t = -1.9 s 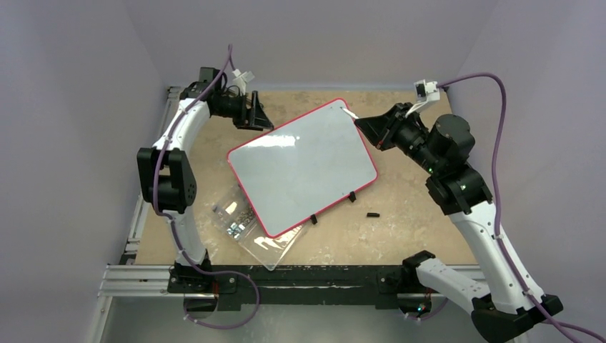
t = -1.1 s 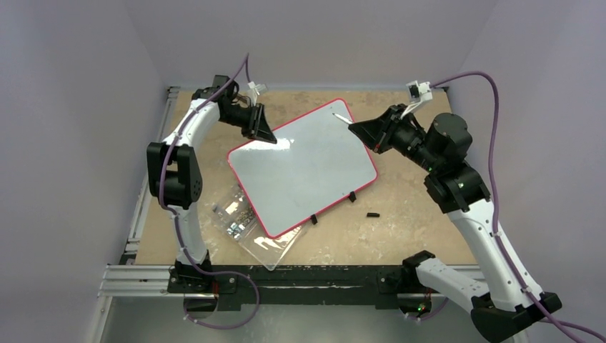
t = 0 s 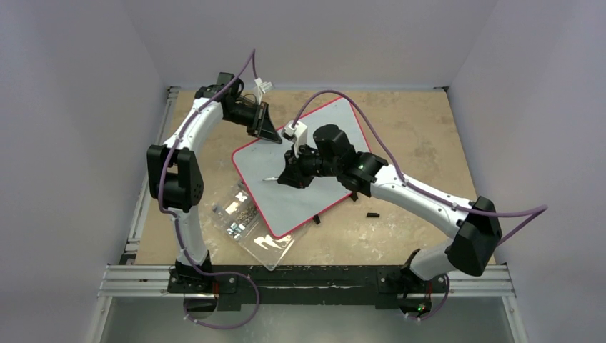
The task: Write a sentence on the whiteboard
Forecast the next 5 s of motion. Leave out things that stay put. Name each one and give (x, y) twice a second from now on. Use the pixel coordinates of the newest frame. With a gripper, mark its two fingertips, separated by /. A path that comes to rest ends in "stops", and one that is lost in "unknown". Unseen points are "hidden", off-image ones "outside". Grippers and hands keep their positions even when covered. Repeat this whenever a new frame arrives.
white marker: (278, 179) (273, 173) (266, 165) (262, 162) (268, 172) (269, 174) (262, 168) (259, 165) (267, 167) (276, 175) (274, 166)
robot's right gripper: (279, 179)/(280, 179) (273, 174)/(274, 174) (266, 165)/(266, 164) (261, 162)/(262, 162) (268, 171)/(268, 171) (271, 177)/(271, 176) (261, 164)/(262, 163) (260, 164)/(261, 164) (267, 166)/(268, 165) (278, 175)/(278, 175) (275, 166)/(275, 166)

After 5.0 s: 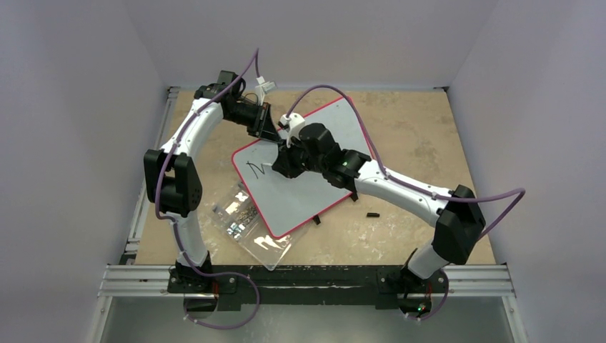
white marker: (274, 166) (271, 152) (278, 156) (284, 163) (286, 161) (289, 158) (286, 163) (282, 168) (289, 165) (293, 158) (293, 153)
robot's right gripper: (274, 166)/(275, 165) (272, 151)/(273, 151) (281, 157)/(281, 157) (283, 164)/(283, 163) (282, 165)/(282, 165) (289, 158)/(290, 158) (284, 157)/(284, 156) (283, 168)/(283, 168) (291, 165)/(292, 164) (298, 156)/(298, 156) (291, 150)/(292, 150)

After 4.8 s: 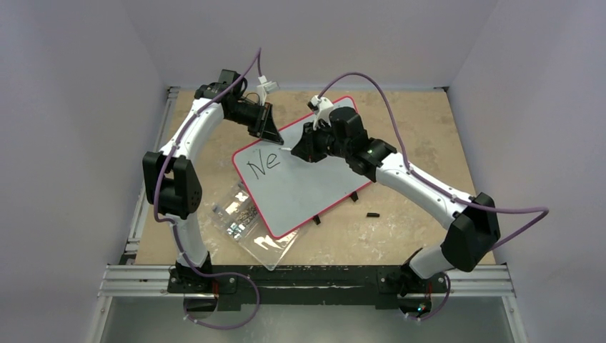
white marker: (293, 151) (293, 157) (295, 160) (295, 153) (298, 154) (299, 152) (298, 145) (301, 143) (309, 144) (318, 144) (312, 139)
robot's right gripper: (293, 151)/(294, 151) (290, 151)/(290, 151) (297, 165)/(298, 165) (295, 147)/(296, 147) (300, 156)/(300, 156) (301, 155)/(302, 155) (299, 143)/(300, 143) (303, 142)/(304, 141) (311, 141)/(312, 141) (318, 144)/(319, 144) (313, 140)/(314, 140)

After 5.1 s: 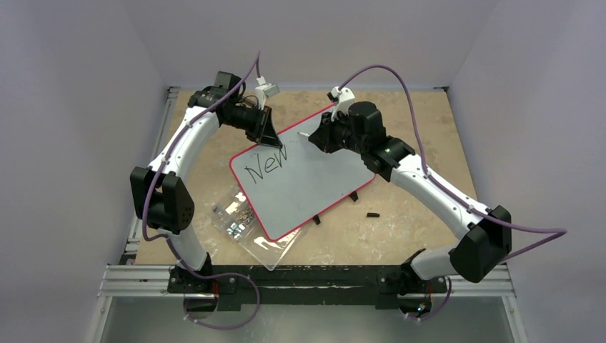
white marker: (311, 137) (311, 139) (311, 140) (312, 140) (312, 146) (314, 153) (316, 160) (311, 158) (310, 149) (315, 145) (318, 144)
robot's right gripper: (311, 137)/(312, 137) (310, 138)/(311, 138) (312, 140)/(313, 139) (313, 141)/(314, 140) (313, 146)/(313, 146) (314, 151)/(315, 151) (317, 161)/(318, 160) (311, 157)/(311, 156) (310, 149)/(311, 148) (319, 143)/(320, 142) (318, 146)/(319, 145)

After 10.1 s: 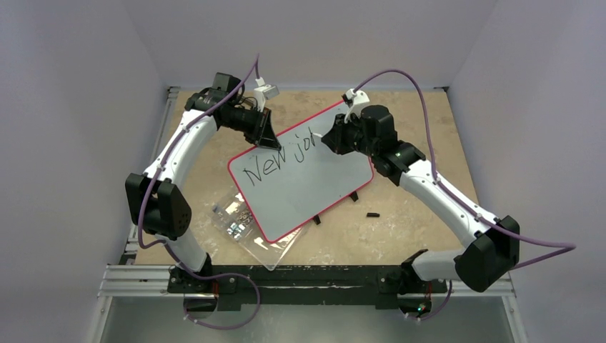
white marker: (324, 137) (330, 140) (329, 151) (327, 148) (333, 134) (336, 130) (338, 129) (337, 131) (333, 130) (330, 132) (330, 135)
robot's right gripper: (324, 138)/(325, 138) (330, 140)/(331, 140) (328, 151)/(329, 151) (326, 151)/(327, 150) (334, 133)/(335, 133) (336, 131)/(337, 131) (338, 129)/(338, 129) (336, 130)/(337, 130) (333, 130)/(334, 130) (331, 133)/(332, 133) (331, 136)/(332, 136)

